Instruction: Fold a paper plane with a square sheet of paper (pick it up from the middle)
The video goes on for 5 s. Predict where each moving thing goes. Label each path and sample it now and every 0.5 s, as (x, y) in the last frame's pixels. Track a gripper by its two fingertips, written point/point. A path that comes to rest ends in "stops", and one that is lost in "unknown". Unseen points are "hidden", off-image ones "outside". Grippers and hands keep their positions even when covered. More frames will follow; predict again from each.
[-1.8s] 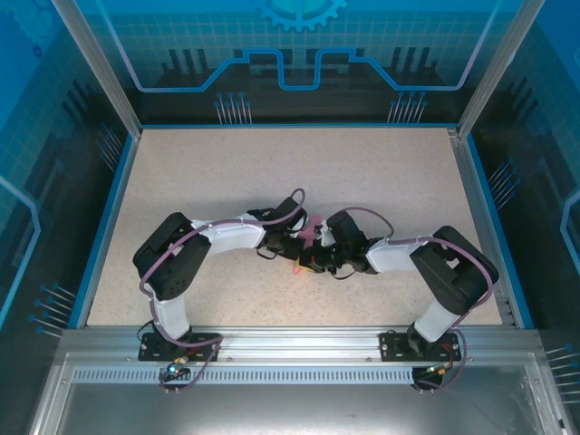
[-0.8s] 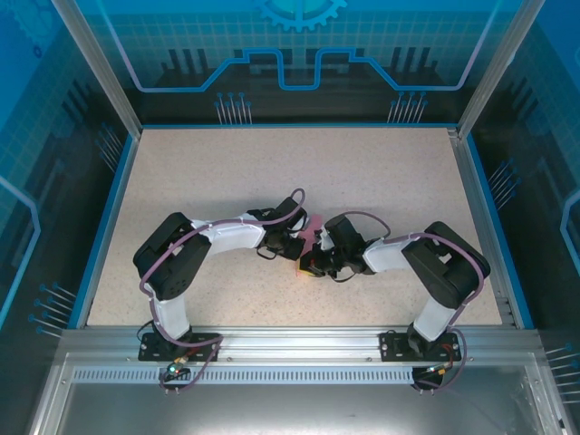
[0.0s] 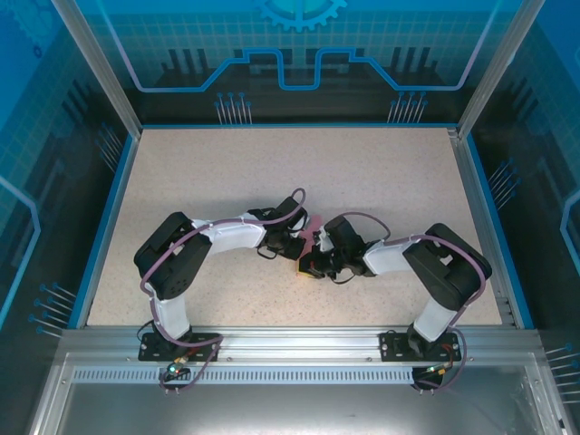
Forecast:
robot's right gripper: (297, 270)/(297, 270) (300, 271)/(300, 271) (305, 263)/(305, 263) (307, 259)/(307, 259) (308, 254)/(308, 254) (310, 249)/(310, 249) (313, 247)/(313, 247) (316, 240)/(316, 240) (318, 242)/(318, 242) (322, 238)/(322, 238) (323, 237)/(323, 237)

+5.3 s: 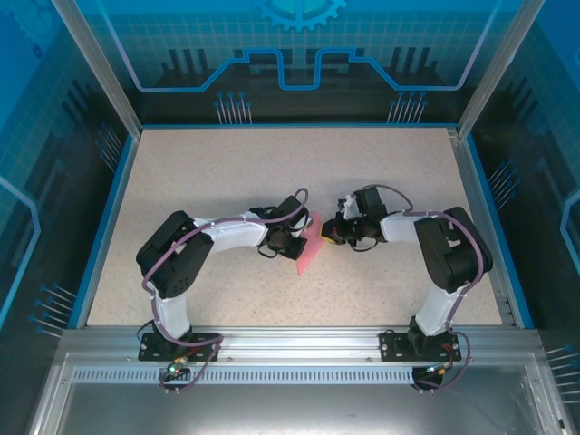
robot's left gripper: (295, 252)/(297, 252) (295, 252)/(297, 252) (295, 252)/(297, 252) (295, 252)/(297, 252) (295, 251)/(297, 252) (294, 251)/(296, 252) (294, 251)/(296, 252) (289, 246)/(298, 250) (287, 226)/(297, 227) (296, 243)/(302, 241) (301, 244)/(307, 243)
robot's right gripper: (320, 235)/(320, 235) (320, 239)/(320, 239) (305, 268)/(305, 268) (300, 272)/(300, 272) (303, 264)/(303, 264) (305, 255)/(305, 255) (313, 241)/(313, 241) (315, 243)/(315, 243) (314, 238)/(315, 238) (326, 236)/(328, 237) (324, 238)/(327, 241)

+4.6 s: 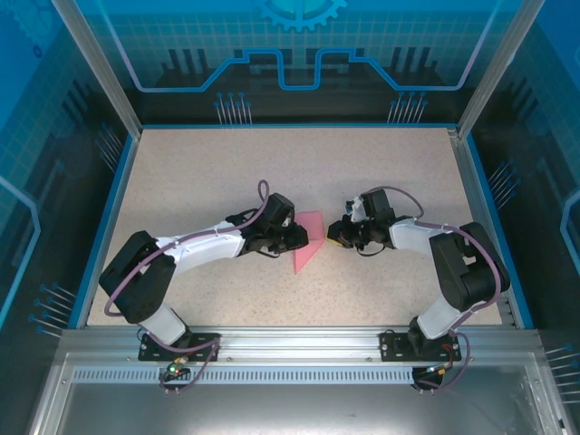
robot's left gripper: (298, 243)/(305, 241) (299, 245)/(305, 243) (295, 248)/(301, 246) (293, 247)/(299, 246) (286, 242)/(294, 241) (285, 243)/(292, 241) (286, 244)/(297, 242) (286, 261)/(297, 262) (291, 262)/(304, 264) (287, 266)/(298, 266) (285, 267)/(296, 267)
robot's right gripper: (326, 237)/(328, 238) (323, 239)/(327, 241) (318, 241)/(322, 245) (309, 237)/(314, 240) (306, 240)/(310, 241) (306, 243)/(308, 243) (301, 248)/(301, 248) (301, 245)/(305, 247) (303, 240)/(305, 242) stops

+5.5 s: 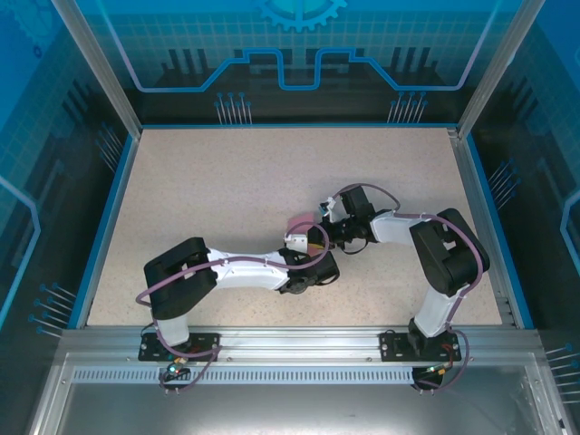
robot's left gripper: (285, 267)/(300, 267) (284, 264)/(297, 264) (289, 262)/(297, 263) (287, 260)/(296, 261) (282, 262)/(290, 263) (281, 261)/(293, 262) (286, 258)/(295, 260) (288, 260)/(291, 260) (287, 260)/(289, 260) (290, 260)/(292, 260) (290, 260)/(297, 260)
robot's right gripper: (305, 242)/(306, 243) (304, 240)/(305, 241) (304, 238)/(305, 239) (305, 239)/(305, 239) (304, 239)/(305, 239) (305, 239)/(305, 239) (305, 240)/(305, 240) (304, 239)/(306, 240) (315, 223)/(322, 227) (308, 234)/(315, 238) (295, 239)/(303, 243)

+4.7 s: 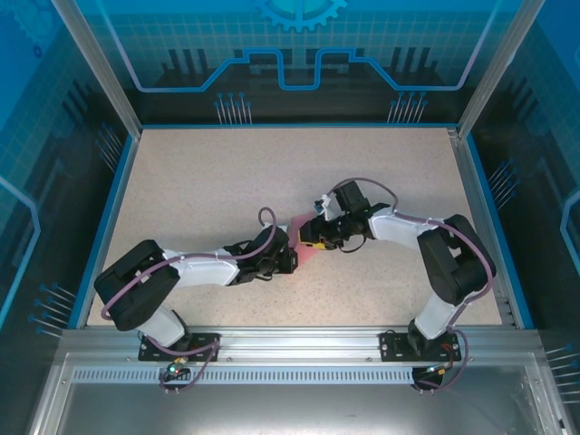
robot's right gripper: (299, 240)/(308, 244) (296, 238)/(301, 241) (296, 238)/(299, 239) (296, 238)/(299, 239) (296, 238)/(299, 239) (298, 235)/(305, 238) (311, 229)/(315, 231) (299, 239)/(300, 240) stops

